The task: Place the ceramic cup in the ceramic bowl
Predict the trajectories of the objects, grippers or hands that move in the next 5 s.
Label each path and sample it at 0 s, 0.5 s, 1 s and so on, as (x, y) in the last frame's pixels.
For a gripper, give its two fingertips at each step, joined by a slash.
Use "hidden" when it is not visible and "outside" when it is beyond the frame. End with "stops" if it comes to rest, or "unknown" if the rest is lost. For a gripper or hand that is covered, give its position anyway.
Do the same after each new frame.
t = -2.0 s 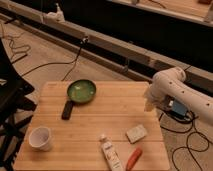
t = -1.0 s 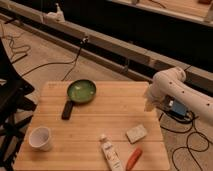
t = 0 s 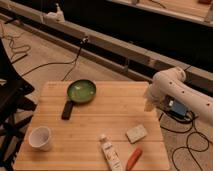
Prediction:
robot's right gripper: (146, 111)/(145, 96) (143, 112)/(138, 97) (118, 121)/(107, 108) (106, 124)/(94, 112) (108, 123)/(97, 110) (95, 117)/(83, 105) (80, 122)/(64, 112) (69, 131)/(50, 124) (69, 132)/(51, 125) (65, 135)/(47, 129) (60, 137)/(41, 131)

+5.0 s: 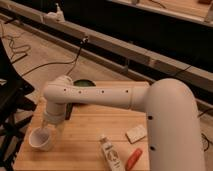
white cup: (41, 139) (41, 139) (40, 136) (44, 121) (58, 96) (71, 85) (71, 84) (76, 76) (78, 76) (81, 79) (84, 83)
robot's right gripper: (60, 137)/(41, 131) (54, 144)/(38, 141) (50, 142)/(44, 141) (55, 126)/(49, 124) (69, 102)/(65, 98) (79, 92)/(76, 88) (80, 92)/(76, 87) (85, 82)/(82, 78) (85, 83)/(82, 79) (86, 83)/(83, 79) (92, 91)/(89, 87)

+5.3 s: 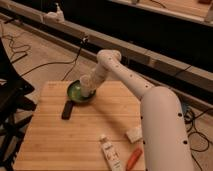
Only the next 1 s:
robot's right gripper: (94, 94)/(88, 86) (95, 95)/(85, 83) (96, 92)/(86, 79)

